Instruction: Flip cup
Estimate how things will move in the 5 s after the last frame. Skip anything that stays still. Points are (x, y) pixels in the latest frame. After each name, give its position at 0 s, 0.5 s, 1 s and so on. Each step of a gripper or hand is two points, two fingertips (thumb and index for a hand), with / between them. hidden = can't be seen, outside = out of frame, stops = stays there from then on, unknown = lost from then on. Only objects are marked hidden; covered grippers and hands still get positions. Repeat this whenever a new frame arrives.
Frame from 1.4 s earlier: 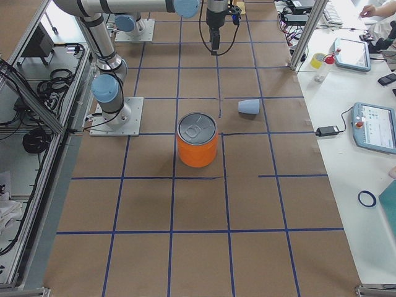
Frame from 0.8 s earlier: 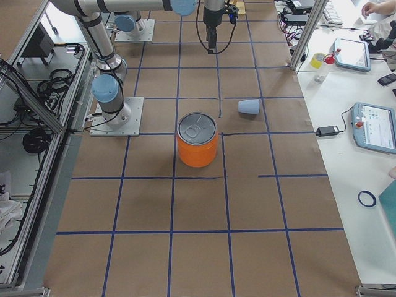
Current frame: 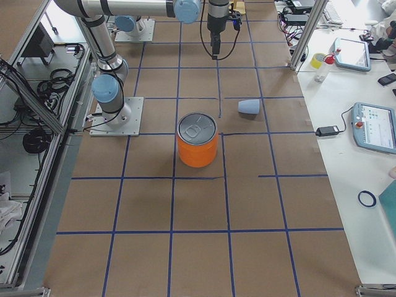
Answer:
light blue cup: (249, 106) (249, 106) (249, 106) (249, 106) (249, 103) (251, 95) (253, 87) (246, 69) (237, 56) (231, 54) (226, 53)
left gripper: (215, 59)/(215, 53) (227, 74)/(227, 68) (239, 89)/(239, 82) (248, 104)/(247, 96) (252, 109)/(251, 101) (253, 102)/(252, 94) (254, 95)/(254, 86) (250, 74)/(246, 67) (244, 58)/(236, 53) (237, 54)/(229, 51) (231, 51)/(222, 50)
person's hand: outside outside (386, 74)/(384, 77) outside outside outside (351, 14)/(347, 18) (350, 18)/(345, 22) (349, 22)/(343, 26) (350, 24)/(343, 29) (350, 27)/(343, 31)

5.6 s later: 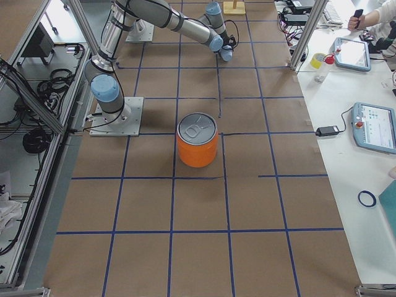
light blue cup: (226, 53) (226, 53) (226, 52) (226, 52) (226, 52) (226, 52) (226, 52) (226, 52) (227, 48) (229, 42) (239, 30)
left gripper: (231, 51)/(222, 50) (233, 51)/(223, 49) (235, 50)/(223, 47) (233, 49)/(223, 45) (229, 46)/(223, 41) (226, 45)/(224, 39) (228, 47)/(227, 42) (229, 54)/(228, 48) (221, 54)/(221, 48) (214, 54)/(214, 48) (213, 55)/(213, 50)
right gripper: outside outside outside (224, 45)/(224, 42) (224, 45)/(224, 43) (225, 46)/(225, 43) (225, 46)/(225, 43) (225, 46)/(225, 43) (228, 43)/(228, 40) (232, 39)/(232, 36) (239, 27)/(239, 25)

